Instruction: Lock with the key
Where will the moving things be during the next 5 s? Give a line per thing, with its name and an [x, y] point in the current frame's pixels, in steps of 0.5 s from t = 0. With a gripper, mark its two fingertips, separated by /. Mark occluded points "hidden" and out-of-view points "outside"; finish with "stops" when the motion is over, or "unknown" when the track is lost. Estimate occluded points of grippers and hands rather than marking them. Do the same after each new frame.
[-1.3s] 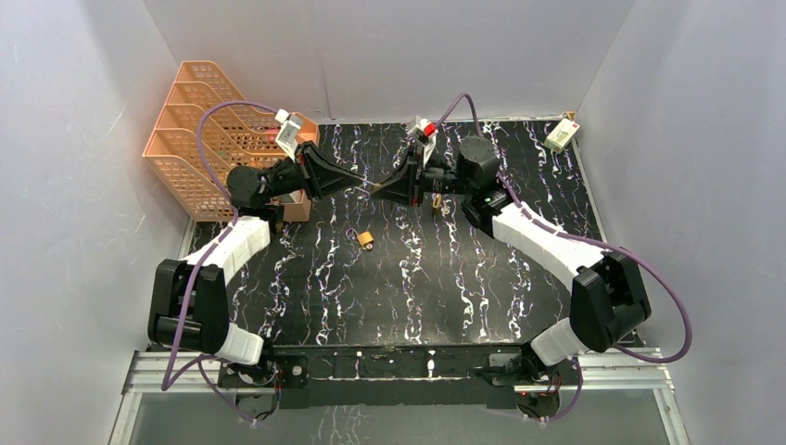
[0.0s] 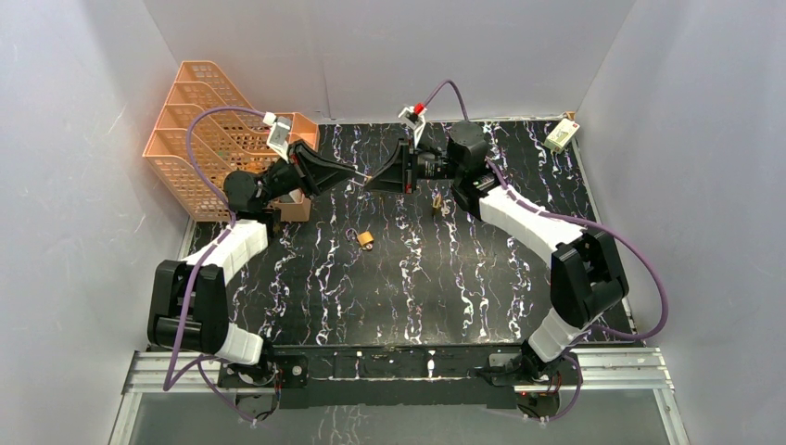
small silver key: [359, 173] [355, 164] [350, 152] [349, 151] [347, 147] [343, 141] [339, 136] hidden hidden hidden hidden
small brass padlock: [370, 179] [365, 170] [360, 159] [359, 156] [357, 152] [353, 146] [348, 141] hidden hidden hidden hidden
robot's left gripper: [357, 170]/[357, 171] [352, 157]/[352, 158] [350, 151]/[351, 152] [349, 147]/[350, 148] [348, 146]/[348, 147] [345, 139]/[345, 140] [342, 134]/[343, 135] [340, 131]/[341, 132] [339, 130]/[339, 131] [339, 132]/[340, 133] [342, 136]/[343, 137]
robot's right gripper: [362, 186]/[362, 184] [353, 170]/[353, 168] [350, 164]/[350, 162] [349, 161]/[349, 159] [348, 158]/[348, 156] [343, 152]/[344, 150] [339, 147]/[339, 145] [323, 150]/[322, 148] [316, 153]/[315, 151] stops

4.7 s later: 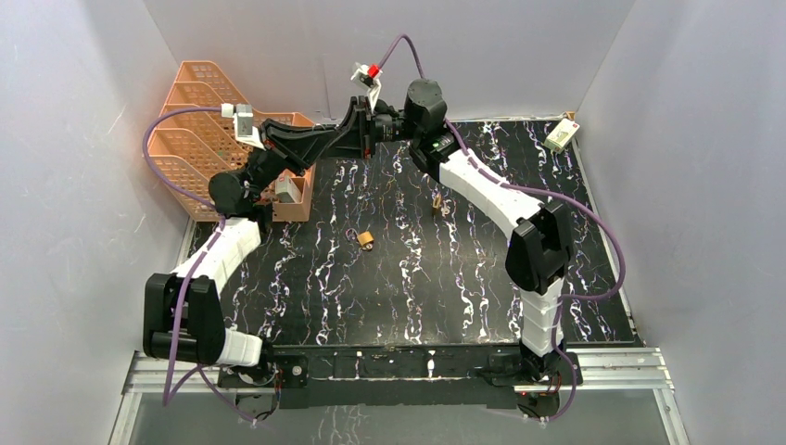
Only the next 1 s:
robot's left gripper: [339, 132]/[340, 133] [344, 137]/[344, 139] [353, 148]/[353, 150]
robot's right gripper: [316, 155]/[316, 152] [320, 160]/[320, 157] [328, 171]/[329, 167]

